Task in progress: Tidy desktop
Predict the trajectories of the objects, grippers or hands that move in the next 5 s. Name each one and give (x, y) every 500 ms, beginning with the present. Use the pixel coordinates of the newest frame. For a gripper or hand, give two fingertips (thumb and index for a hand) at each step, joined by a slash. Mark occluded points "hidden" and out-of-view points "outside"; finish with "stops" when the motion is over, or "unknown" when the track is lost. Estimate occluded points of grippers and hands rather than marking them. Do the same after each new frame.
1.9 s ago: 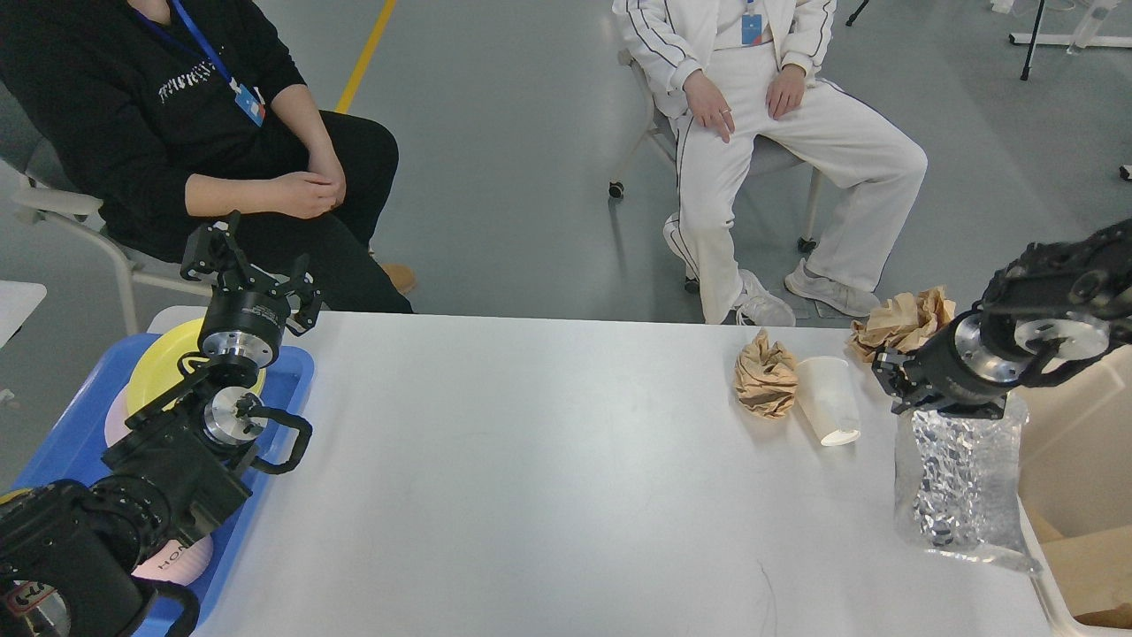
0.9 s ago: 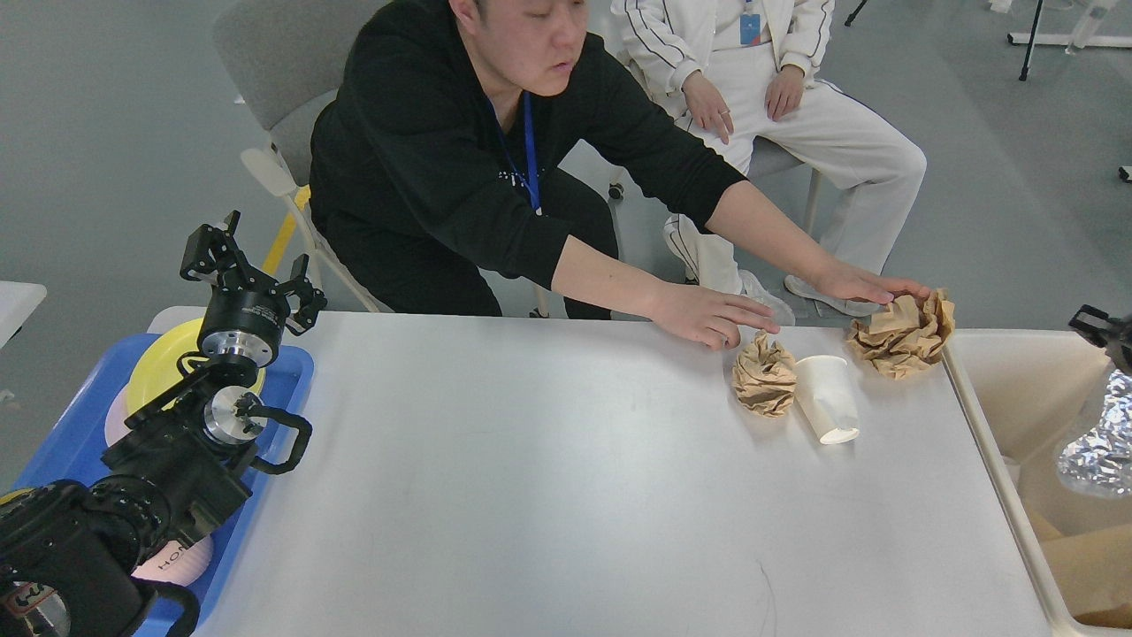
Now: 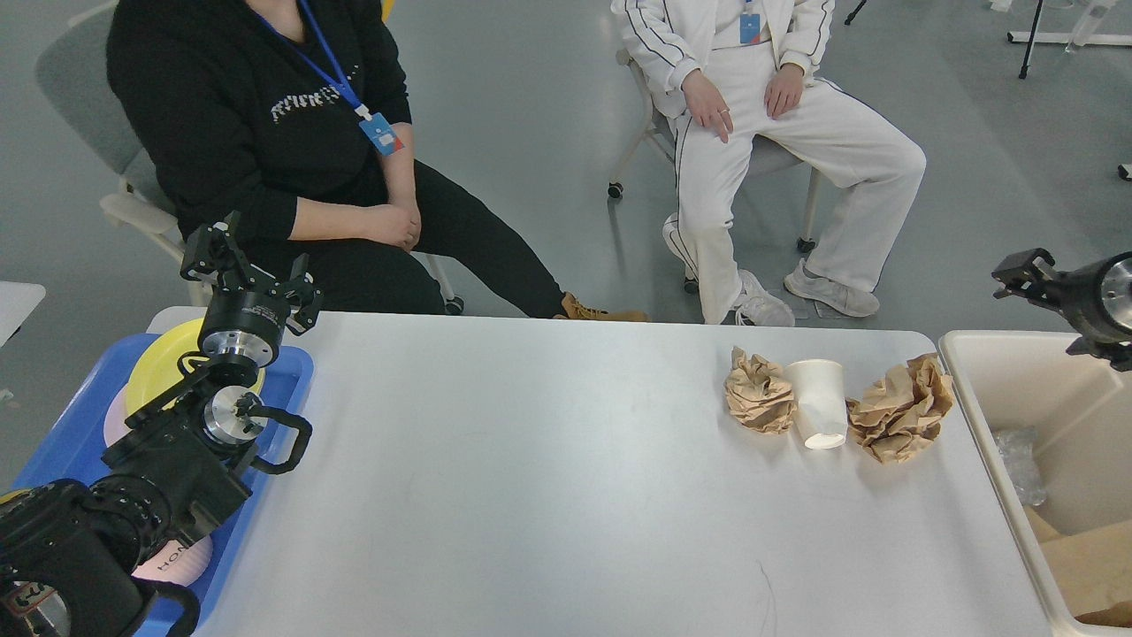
large crumpled brown paper: (900, 409) (900, 409) (900, 409) (900, 409) (900, 409) (907, 397) (957, 308) (1032, 226) (1120, 384) hidden hidden
hand of person in black on the left: (409, 212)/(417, 234) (215, 183)/(228, 200) (69, 182)/(84, 195) outside outside outside outside outside (24, 186)/(35, 200) (59, 175)/(74, 188) (34, 155)/(50, 167)
hand of person in black on the right: (396, 227)/(409, 246) (220, 200)/(234, 221) (74, 199)/(87, 221) outside outside outside outside (12, 184)/(21, 203) (36, 201)/(48, 221) (81, 175)/(94, 198) (79, 134)/(94, 157)
hand of person in white on the left: (727, 113)/(730, 133) (729, 113)/(734, 133) (727, 113)/(731, 133) (729, 113)/(733, 133) (731, 111)/(736, 131) (737, 94)/(745, 110) (741, 88)/(745, 104) (746, 83)/(746, 99) (724, 92)/(726, 108) (715, 106)/(718, 125) (723, 105)/(726, 124)
hand of person in white on the right: (768, 97)/(771, 117) (771, 99)/(774, 118) (768, 98)/(772, 117) (770, 97)/(773, 117) (772, 97)/(776, 118) (792, 91)/(796, 110) (809, 98)/(817, 119) (824, 103)/(835, 127) (819, 110)/(847, 122) stops
robot's right gripper: (1002, 283)/(1067, 335) (863, 223)/(932, 271) (936, 336)/(1003, 380) (899, 364)/(957, 409) (870, 372)/(923, 412) (889, 427)/(889, 427) (956, 339)/(956, 339) (1035, 226)/(1035, 226) (1106, 386)/outside (1018, 346)/(1079, 398) (773, 237)/(847, 257)

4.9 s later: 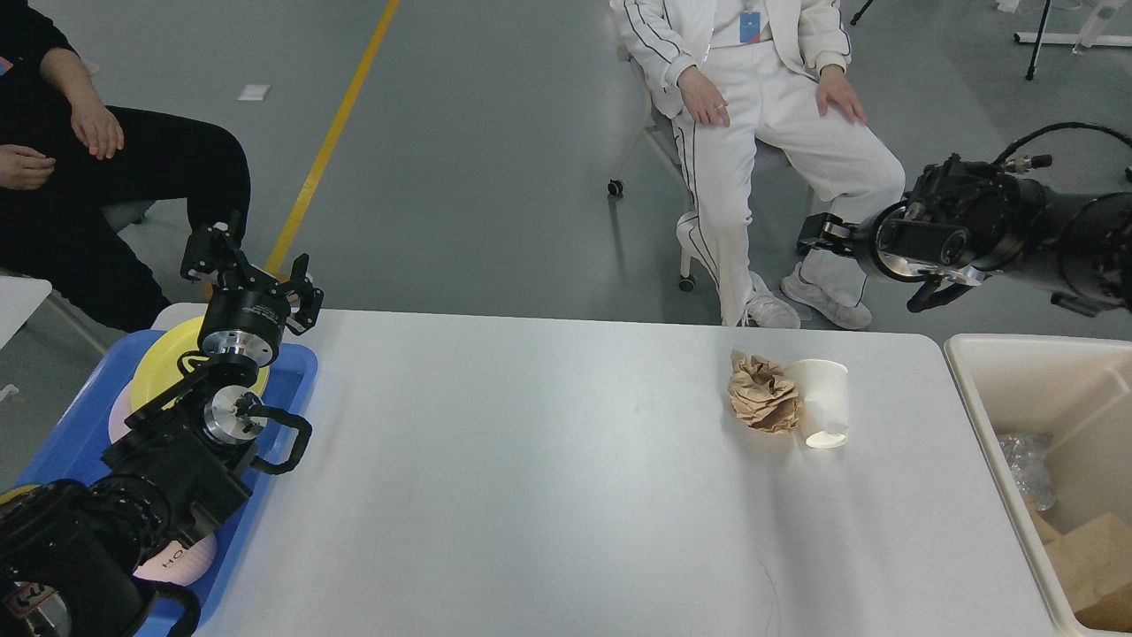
small crumpled brown paper: (761, 393) (761, 393) (761, 393) (761, 393) (761, 393) (763, 391) (779, 336) (871, 304) (980, 279) hidden hidden
hand of person in black on the left: (39, 152)/(55, 165) (13, 168)/(25, 177) stops
hand of person in white on the left: (723, 104)/(727, 124) (719, 106)/(723, 124) (729, 35)/(737, 47) outside outside outside outside outside outside outside outside
hand of person in white on the right: (823, 110)/(851, 120) (817, 107)/(841, 124) (823, 110)/(853, 122) (826, 113)/(857, 122) (826, 113)/(856, 122) (823, 113)/(852, 122) (811, 109)/(838, 121) (793, 106)/(816, 120) (775, 103)/(793, 120) (762, 102)/(781, 120) (756, 100)/(773, 120)
robot's right gripper: (810, 231)/(881, 255) (685, 255)/(764, 268) (672, 363)/(741, 365) (710, 378)/(776, 373) (742, 383)/(763, 382) (752, 383)/(752, 383) (761, 338)/(761, 338) (807, 195)/(807, 195) (972, 236)/(974, 238) (1077, 378)/outside (1014, 329)/(1080, 377)

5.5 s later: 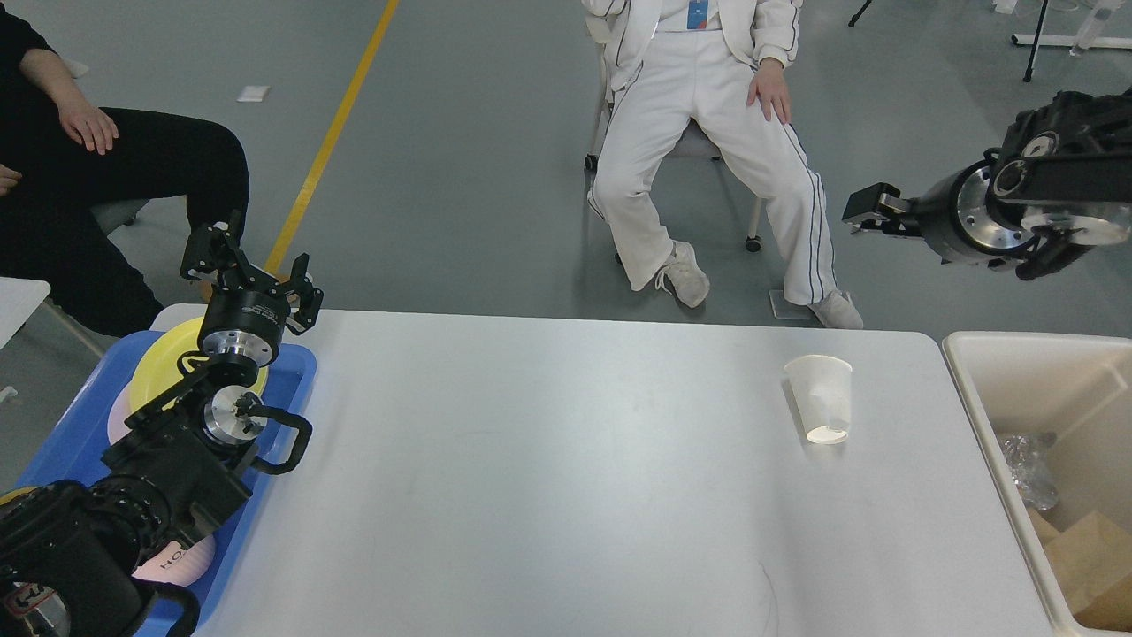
white paper cup: (819, 400) (819, 400) (819, 400) (819, 400) (819, 400) (819, 400) (824, 380) (838, 334) (903, 228) (971, 302) (1020, 448)
hand of person in white on the right: (750, 99)/(766, 120) (746, 99)/(764, 120) (746, 99)/(764, 120) (746, 99)/(764, 120) (745, 99)/(761, 120) (742, 98)/(758, 119) (746, 97)/(762, 119) (757, 97)/(773, 119) (792, 105)/(811, 124) (797, 106)/(818, 123) (785, 105)/(808, 121)
robot's right gripper: (863, 217)/(943, 247) (831, 320)/(910, 343) (847, 404)/(920, 422) (829, 393)/(900, 408) (799, 391)/(868, 396) (800, 393)/(856, 395) (806, 400)/(829, 402) (823, 338)/(835, 339) (869, 193)/(883, 198) (1049, 312)/(1069, 322) (1110, 419)/outside

